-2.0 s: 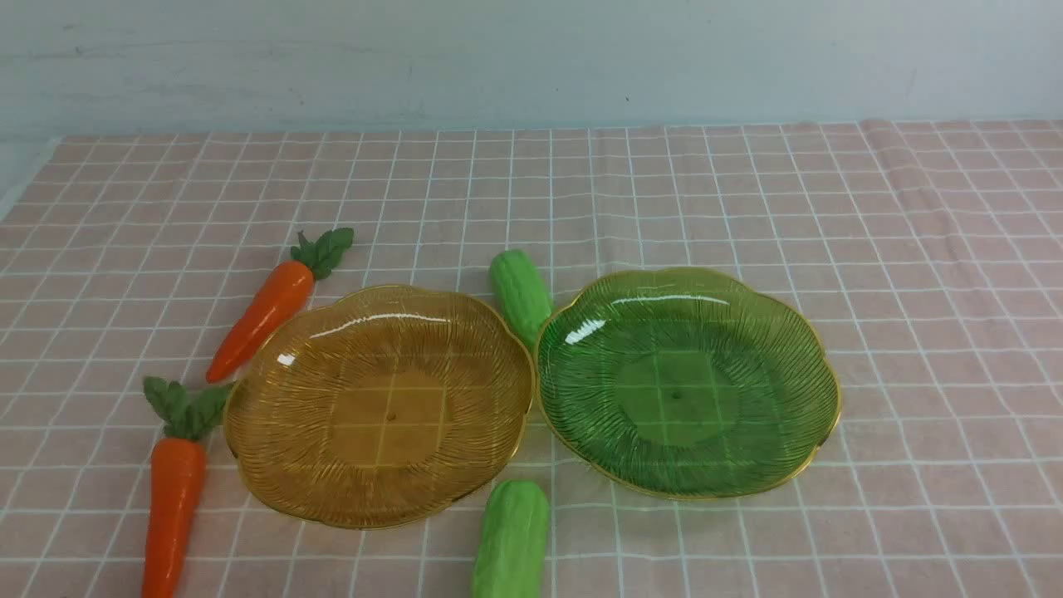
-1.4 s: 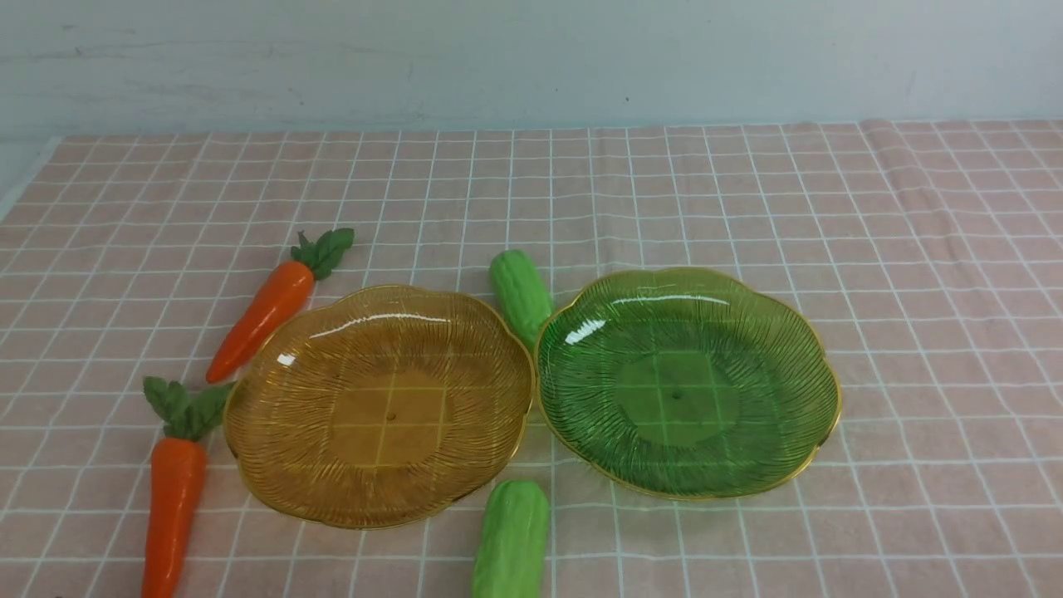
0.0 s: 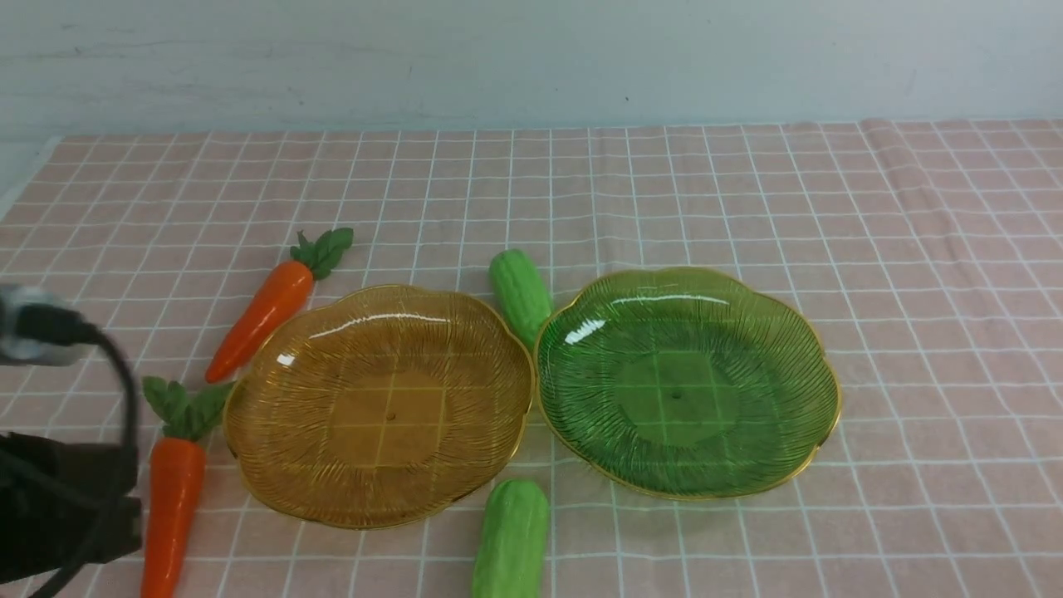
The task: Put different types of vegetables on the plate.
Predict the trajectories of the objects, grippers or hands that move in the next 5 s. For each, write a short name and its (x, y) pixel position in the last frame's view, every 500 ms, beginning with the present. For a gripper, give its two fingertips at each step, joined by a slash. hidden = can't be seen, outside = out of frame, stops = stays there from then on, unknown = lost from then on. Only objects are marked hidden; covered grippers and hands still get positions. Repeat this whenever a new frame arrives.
orange carrot with leaves: (176, 485) (176, 485) (176, 485) (174, 485) (186, 355) (330, 387) (387, 400) stops
orange carrot with leaves: (277, 302) (277, 302) (277, 302) (277, 302) (277, 302) (277, 302) (277, 303) (262, 301) (223, 291) (283, 332) (333, 371)
left gripper: (126, 542)/(33, 561) (194, 507)/(92, 537) (173, 512)/(80, 542) (196, 522)/(146, 535) (201, 392)/(151, 395) (316, 387)/(260, 387) (327, 346)/(264, 344) (273, 304)/(211, 302) (231, 311)/(188, 307) (291, 354)/(248, 351) (340, 393)/(292, 390)

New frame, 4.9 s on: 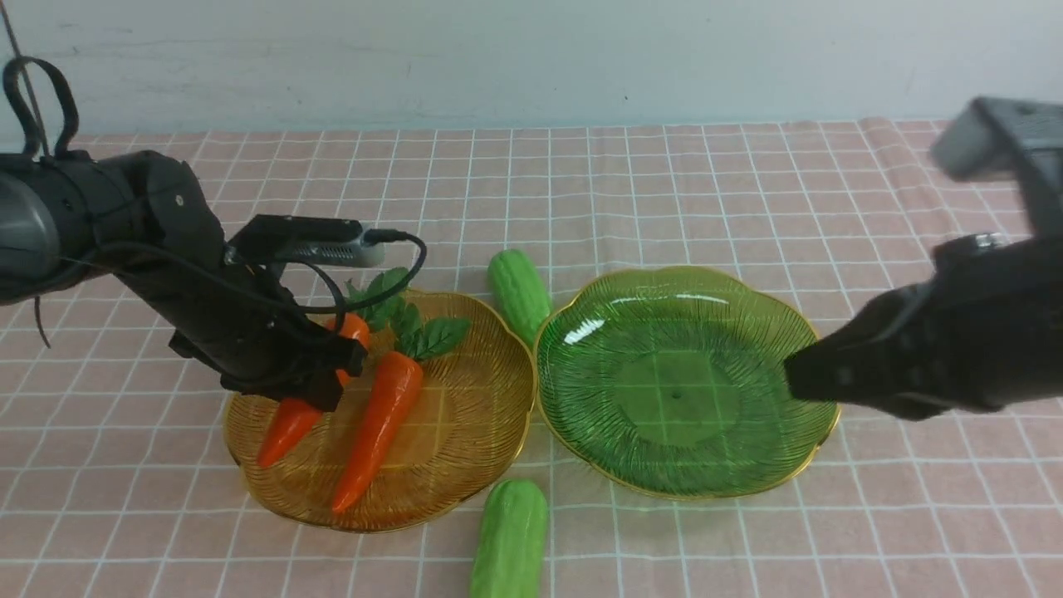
orange carrot with leaves: (330, 365) (344, 395) stops
green bitter gourd: (510, 548) (510, 548) (510, 548) (572, 491) (657, 412) (710, 365) (716, 364) (723, 364) stops
green bitter gourd: (522, 299) (522, 299) (522, 299) (522, 299) (522, 299) (522, 299) (522, 299) (522, 299) (523, 256) (533, 98) (609, 248)
left gripper: (339, 389)/(296, 385) (347, 410)/(276, 409) (259, 354)/(181, 356) (213, 352)/(130, 359) (182, 370)/(94, 382) (161, 388)/(70, 403) (157, 407)/(61, 422) (153, 425)/(53, 440) (153, 429)/(53, 444) (53, 458)/(0, 463) outside
right gripper: (797, 382)/(884, 402) (550, 493)/(631, 473) (493, 543)/(573, 522) (543, 491)/(616, 474) (631, 402)/(694, 390) (653, 339)/(710, 330) (575, 314)/(631, 303) (497, 289)/(553, 276) (498, 251)/(546, 239) (507, 86)/(568, 76) (582, 244)/(642, 230)

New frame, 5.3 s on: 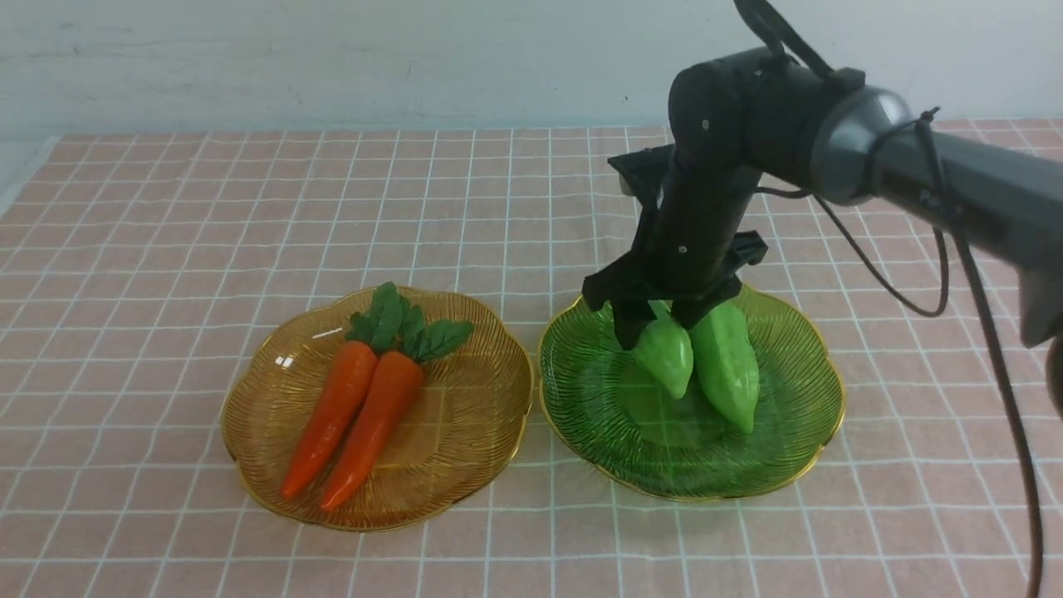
green bitter gourd: (654, 337) (658, 367) stops
right gripper: (628, 339)/(686, 322) (651, 183)/(724, 166) outside outside outside outside outside outside outside outside outside

